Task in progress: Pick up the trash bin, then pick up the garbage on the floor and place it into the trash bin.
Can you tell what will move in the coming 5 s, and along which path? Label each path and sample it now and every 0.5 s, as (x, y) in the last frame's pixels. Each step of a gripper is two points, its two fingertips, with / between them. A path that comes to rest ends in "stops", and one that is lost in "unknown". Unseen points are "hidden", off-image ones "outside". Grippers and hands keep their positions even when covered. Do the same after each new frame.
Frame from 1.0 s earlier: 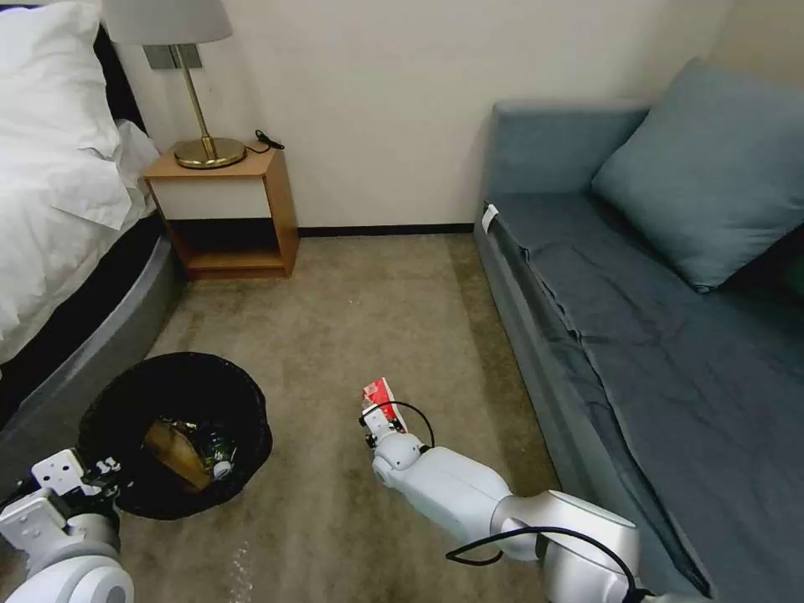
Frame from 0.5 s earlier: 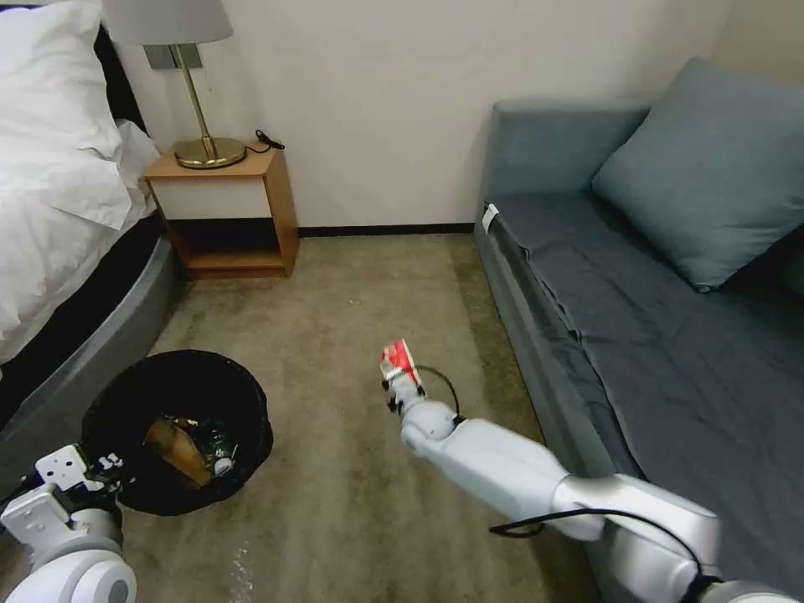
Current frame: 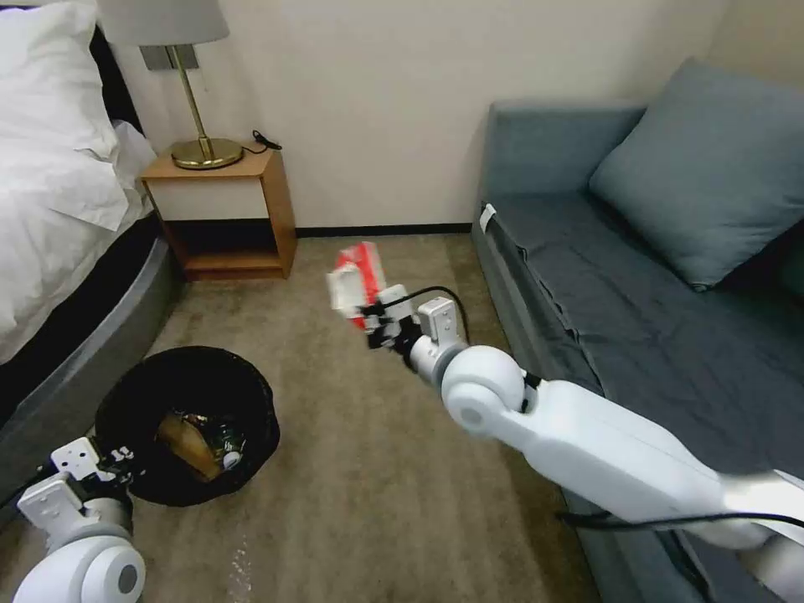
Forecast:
trash bin with black liner: (186, 426) (200, 420) (212, 416) (227, 425) (242, 447) (250, 467) (254, 466) stops
crumpled red and white carton: (357, 285) (214, 375) (208, 415) (236, 449) (261, 469) (264, 487) stops
robot's left gripper: (114, 445)/(116, 444) (130, 439)/(132, 439) (142, 432)/(144, 431) (153, 436)/(155, 436) (188, 469)/(189, 468) (193, 490)/(194, 489) (182, 490)/(204, 470) (132, 451)/(184, 418) (130, 384)/(194, 368) (159, 363)/(225, 359) (179, 368)/(245, 367)
robot's right gripper: (364, 309)/(363, 309) (190, 397)/(190, 397) (212, 445)/(210, 446) (236, 402)/(199, 428) (264, 334)/(201, 368) (274, 338)/(212, 370) (285, 336)/(225, 365) (296, 320)/(236, 345) (449, 206)/(389, 217) (584, 242)/(513, 255) (649, 318)/(569, 313)

